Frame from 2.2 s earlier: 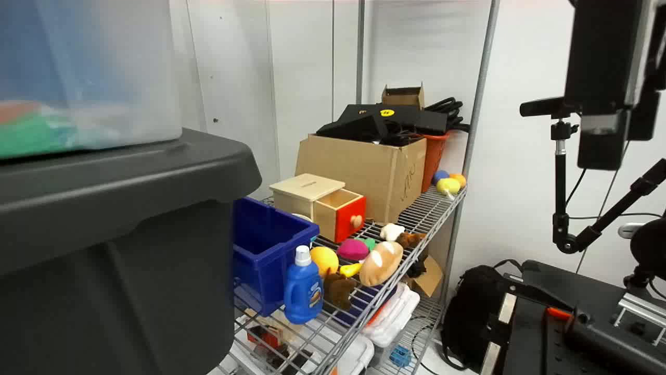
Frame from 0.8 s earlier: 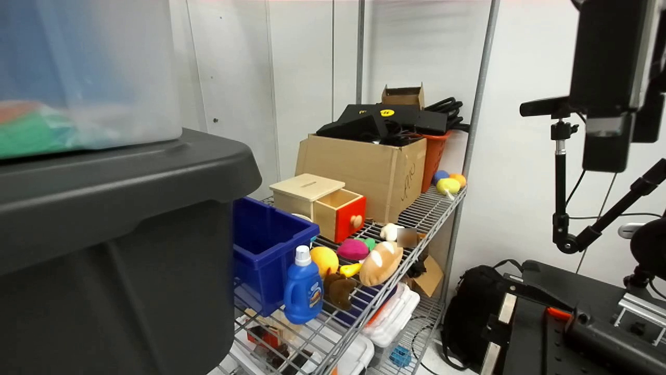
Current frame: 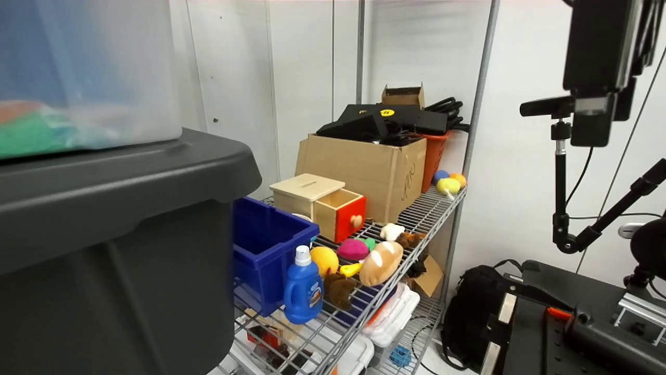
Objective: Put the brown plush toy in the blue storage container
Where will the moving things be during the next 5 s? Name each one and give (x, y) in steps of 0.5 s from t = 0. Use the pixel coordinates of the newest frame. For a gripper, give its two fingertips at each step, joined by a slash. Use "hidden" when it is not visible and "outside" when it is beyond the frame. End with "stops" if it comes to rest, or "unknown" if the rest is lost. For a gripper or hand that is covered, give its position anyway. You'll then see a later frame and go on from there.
gripper: (613, 121)/(590, 145) (566, 109)/(564, 129) (557, 113)/(556, 137) (542, 114)/(536, 137) (485, 97)/(472, 114) (453, 109)/(438, 120) (470, 138)/(455, 152) (465, 156)/(450, 172) (447, 159)/(436, 179) (448, 162)/(436, 183) (454, 166)/(441, 188)

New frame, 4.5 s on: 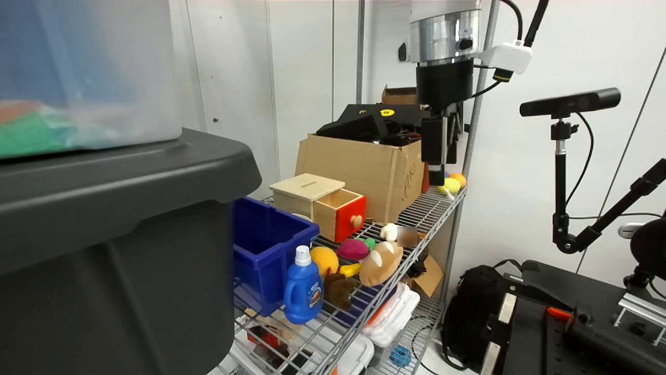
gripper: (449, 163)/(437, 184) (454, 165)/(441, 187) (443, 148)/(429, 170) (417, 147)/(401, 167) (400, 162)/(382, 180) (390, 178)/(372, 196) (385, 195)/(367, 214) (389, 210)/(371, 231) (402, 213)/(394, 237) (399, 204)/(400, 229) (378, 200)/(380, 224)

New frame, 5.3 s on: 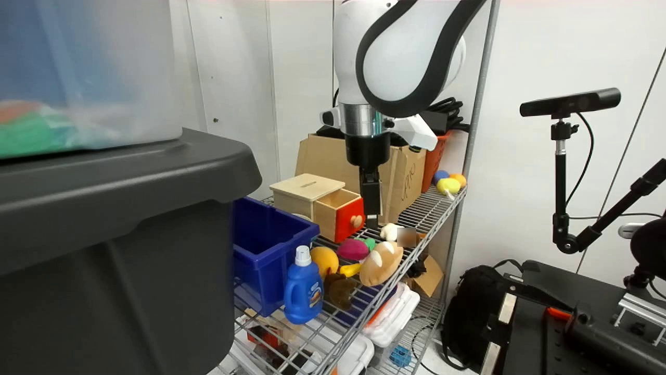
gripper: (369, 201)/(371, 226) (369, 209)/(372, 235) (379, 215)/(382, 241) (382, 217)/(384, 243) (376, 221)/(378, 246) (368, 233)/(371, 258) (364, 238)/(367, 264) (368, 246)/(371, 273) (375, 252)/(378, 279) (380, 251)/(383, 274) (382, 258)/(383, 267)

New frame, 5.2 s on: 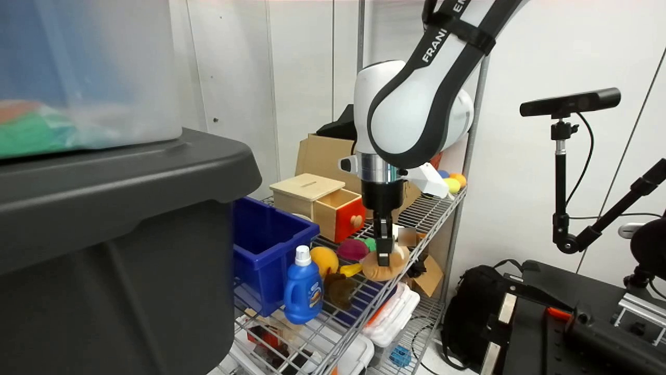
brown plush bread loaf: (385, 262) (387, 251) (392, 240) (401, 230) (413, 221) (419, 204) (413, 189) (412, 181) (410, 174) (399, 161) (370, 148)
gripper: (382, 260)/(383, 264) (383, 253)/(383, 255) (387, 235)/(387, 237) (397, 230)/(397, 233) (408, 220)/(407, 222) (411, 200)/(410, 203) (406, 185)/(405, 186) (405, 176)/(403, 178) (404, 170)/(403, 172) (391, 158)/(389, 159) (363, 144)/(361, 145)

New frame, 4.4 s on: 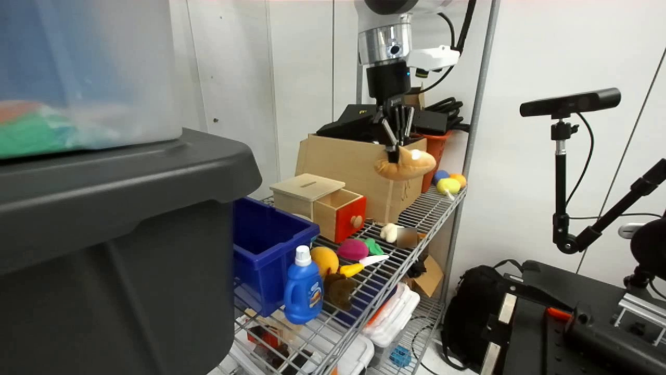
brown plush bread loaf: (405, 164) (376, 150) (352, 142) (331, 139) (318, 138) (305, 140) (291, 144) (279, 148) (271, 151) (266, 156) (263, 164)
gripper: (397, 160)/(395, 161) (369, 147)/(367, 148) (347, 138)/(345, 140) (325, 135)/(323, 136) (313, 134)/(311, 136) (297, 134)/(295, 136) (285, 139)/(283, 140) (272, 144)/(270, 145) (263, 147)/(261, 148) (261, 149)/(259, 151) (259, 153)/(254, 158)

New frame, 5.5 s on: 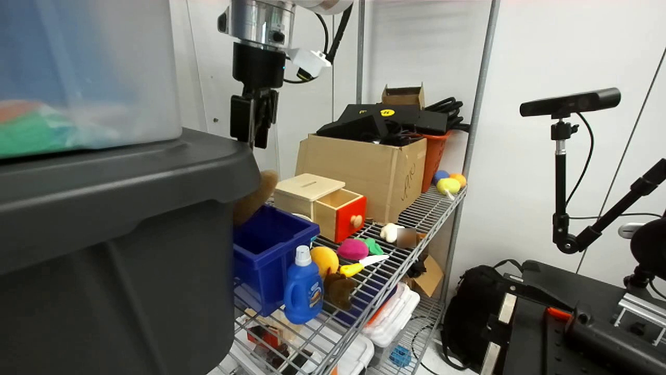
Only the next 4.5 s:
brown plush bread loaf: (248, 199) (235, 248) (231, 261) stops
gripper: (260, 148)/(247, 161) (261, 144)/(245, 159) (266, 148)/(245, 162) (271, 151)/(247, 166) (275, 152)/(250, 167) (279, 149)/(256, 166) (282, 149)/(259, 167) (283, 150)/(261, 169) (283, 152)/(262, 171) (285, 155)/(265, 175)

